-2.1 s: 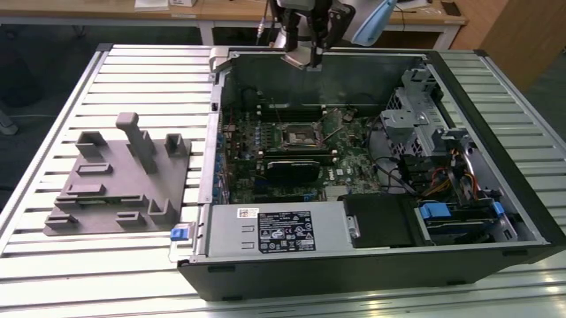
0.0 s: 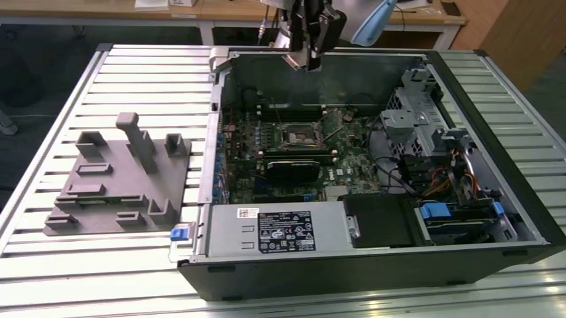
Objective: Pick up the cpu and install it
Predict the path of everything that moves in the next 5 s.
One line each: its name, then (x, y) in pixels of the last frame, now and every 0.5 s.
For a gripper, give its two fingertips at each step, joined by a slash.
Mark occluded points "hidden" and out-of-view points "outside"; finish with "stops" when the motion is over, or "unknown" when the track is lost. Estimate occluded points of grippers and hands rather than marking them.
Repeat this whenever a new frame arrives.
silver square CPU: (302, 59) (302, 60) (302, 60) (302, 61) (303, 63) (303, 66) (303, 68) (303, 70) (303, 72) stops
gripper: (310, 77)/(296, 61) (309, 78)/(298, 62) (308, 79)/(299, 63) (308, 79)/(299, 63) (307, 80)/(300, 63) (307, 82)/(300, 66) (307, 86)/(301, 69) (306, 88)/(301, 72) (306, 90)/(301, 74) stops

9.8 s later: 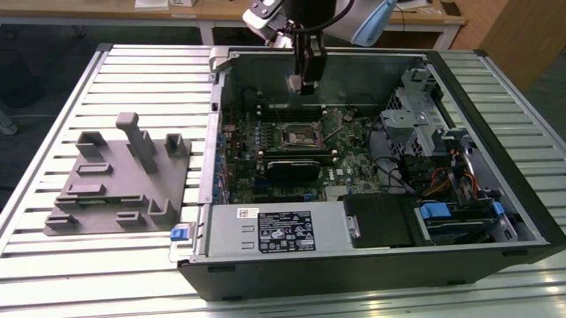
silver square CPU: (302, 83) (302, 84) (302, 86) (302, 87) (302, 88) (302, 89) (302, 91) (302, 93) (302, 94) stops
gripper: (305, 100)/(300, 84) (305, 101)/(300, 85) (304, 102)/(300, 86) (304, 103)/(300, 87) (305, 104)/(300, 88) (305, 105)/(301, 89) (304, 107)/(301, 91) (304, 109)/(300, 93) (304, 110)/(300, 94) stops

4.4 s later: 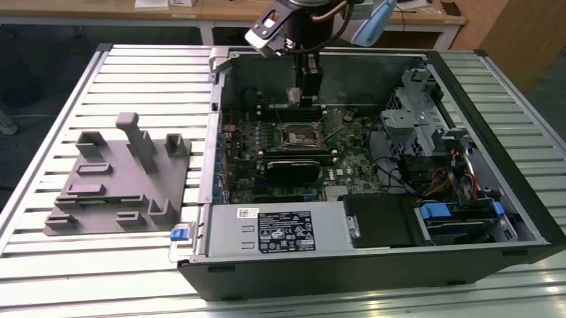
silver square CPU: (302, 95) (302, 98) (302, 100) (302, 104) (302, 107) (302, 110) (302, 113) (302, 115) (301, 118) (301, 122) (301, 124)
gripper: (304, 112)/(300, 96) (304, 114)/(300, 98) (305, 117)/(301, 101) (305, 119)/(301, 104) (305, 122)/(301, 106) (304, 125)/(301, 109) (304, 128)/(301, 112) (304, 130)/(300, 115) (303, 133)/(300, 118) (303, 137)/(300, 121) (303, 139)/(299, 123)

